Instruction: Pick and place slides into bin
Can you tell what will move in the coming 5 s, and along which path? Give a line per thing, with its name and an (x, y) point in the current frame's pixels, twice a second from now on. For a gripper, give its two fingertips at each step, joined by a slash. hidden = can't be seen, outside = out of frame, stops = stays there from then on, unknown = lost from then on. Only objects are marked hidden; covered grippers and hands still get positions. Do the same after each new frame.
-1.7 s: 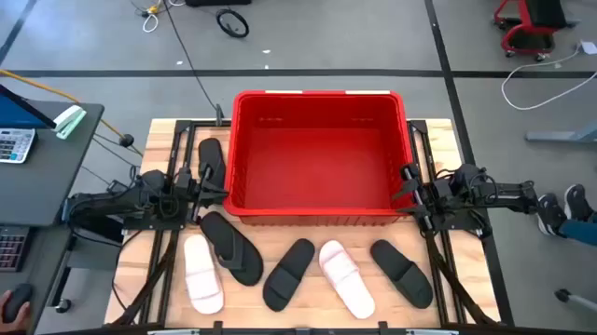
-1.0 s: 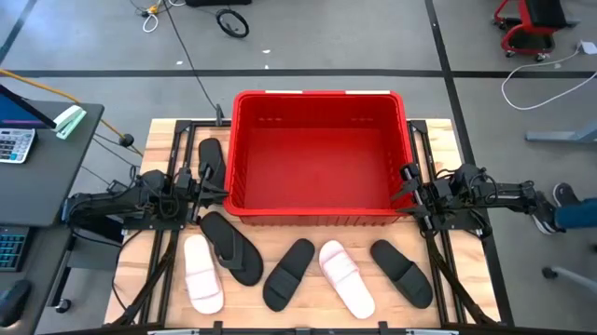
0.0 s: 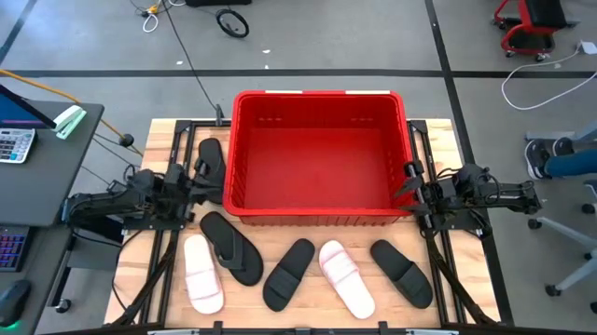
robot's left gripper: (221, 187)/(220, 189) (129, 157)/(127, 160) (116, 149)/(114, 151) (128, 131)/(126, 134) (115, 121)/(113, 124) (182, 133)/(183, 140) (190, 153)/(194, 163) (201, 163)/(205, 171) (194, 164)/(199, 171) (201, 174)/(203, 181) (209, 173)/(211, 178)
robot's right gripper: (400, 208)/(396, 196) (501, 192)/(496, 176) (483, 178)/(477, 163) (424, 169)/(415, 154) (371, 174)/(363, 160) (374, 173)/(366, 159) (367, 172)/(360, 157) (366, 174)/(358, 160) (362, 180)/(355, 167) stops

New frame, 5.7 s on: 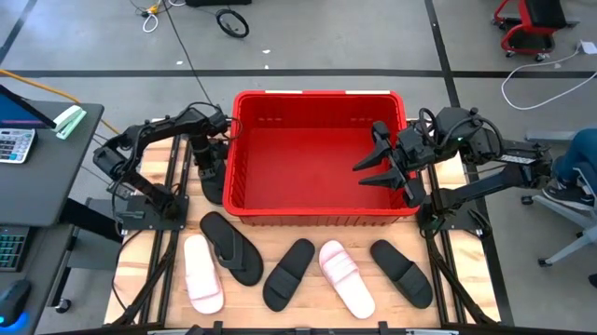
black flip-flop: (214, 171) (211, 170) (197, 156) (179, 101) (234, 113) (289, 124) (300, 137) (301, 151) (299, 162) (293, 165) (293, 166)
robot's left gripper: (210, 176)/(211, 181) (207, 180)/(208, 181) (196, 162)/(196, 162) (180, 96)/(180, 96) (255, 80)/(255, 80) (304, 119)/(304, 119) (302, 144)/(302, 144) (311, 145)/(311, 145) (310, 158)/(310, 159) (305, 161)/(307, 162) (303, 164)/(310, 165)

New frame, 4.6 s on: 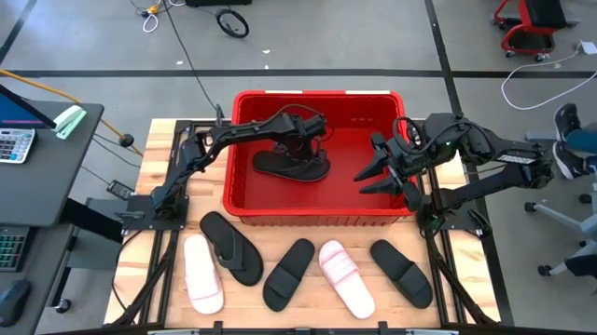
black flip-flop: (232, 248) (232, 248) (232, 248) (232, 248) (232, 248) (232, 248) (232, 248) (232, 248) (232, 249) (233, 256) (233, 278)
robot's left gripper: (303, 161)/(306, 162) (305, 164)/(313, 165) (306, 129)/(311, 129) (251, 136)/(250, 140) (235, 205)/(236, 209) (218, 249)/(219, 254) (229, 258)/(229, 264) (229, 257)/(230, 263) (232, 262)/(233, 270) (232, 268)/(233, 275) (237, 295)/(237, 295)

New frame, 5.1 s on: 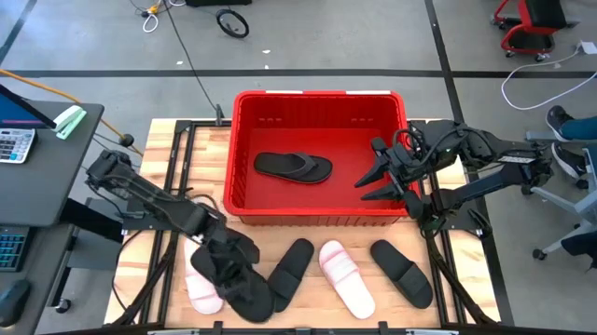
black flip-flop: (233, 283) (252, 190) (282, 106) (301, 134) (292, 133) (288, 133) (287, 138) (287, 142) stops
robot's left gripper: (239, 299)/(239, 300) (258, 197)/(258, 197) (295, 117)/(296, 117) (315, 137)/(315, 138) (305, 133)/(305, 133) (304, 140)/(304, 140) (296, 136)/(301, 138) (292, 141)/(302, 144) (289, 132)/(297, 136) (310, 123)/(316, 127) (333, 158)/(333, 159)

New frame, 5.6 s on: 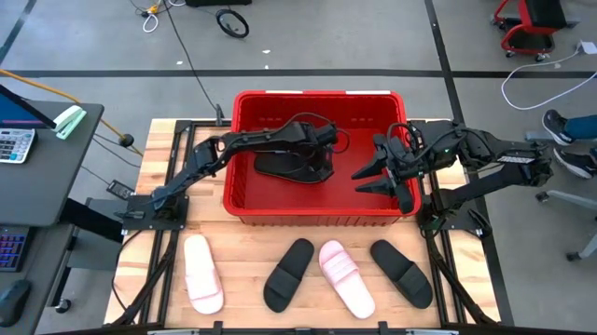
pink slide sandal: (346, 278) (346, 278) (346, 278) (346, 278) (346, 278) (346, 278) (342, 272) (341, 268) (340, 266) (339, 264) (339, 274)
robot's left gripper: (317, 166)/(318, 166) (303, 162)/(303, 162) (309, 150)/(309, 151) (287, 138)/(287, 138) (275, 153)/(276, 159) (277, 178)/(278, 185) (275, 199)/(275, 203) stops
robot's right gripper: (356, 190)/(352, 179) (356, 190)/(352, 179) (356, 190)/(352, 179) (362, 224)/(357, 214) (367, 295)/(363, 284) (355, 298)/(351, 286) (344, 282)/(341, 272) (338, 266)/(337, 257) (338, 264)/(336, 255) (334, 256)/(333, 247) (332, 248)/(332, 247)

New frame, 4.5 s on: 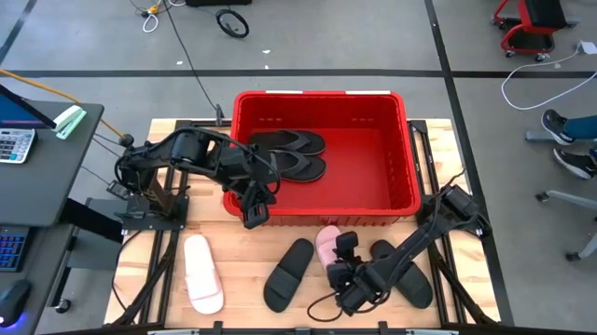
pink slide sandal: (339, 264) (339, 274) (356, 246) (371, 172) (359, 147) (347, 142) (338, 144) (338, 144) (342, 147) (345, 152) (344, 152)
robot's left gripper: (275, 200)/(275, 202) (276, 201)/(276, 202) (280, 200)/(280, 201) (287, 199)/(287, 200) (300, 156)/(300, 157) (291, 120)/(291, 121) stops
robot's right gripper: (334, 256)/(333, 247) (332, 248)/(332, 247) (345, 231)/(345, 230) (378, 134)/(379, 133) (362, 123)/(362, 122) (341, 127)/(341, 127) (336, 137)/(336, 137) (340, 131)/(340, 131) (342, 140)/(343, 136) (346, 144)/(346, 136) (345, 138)/(347, 129)

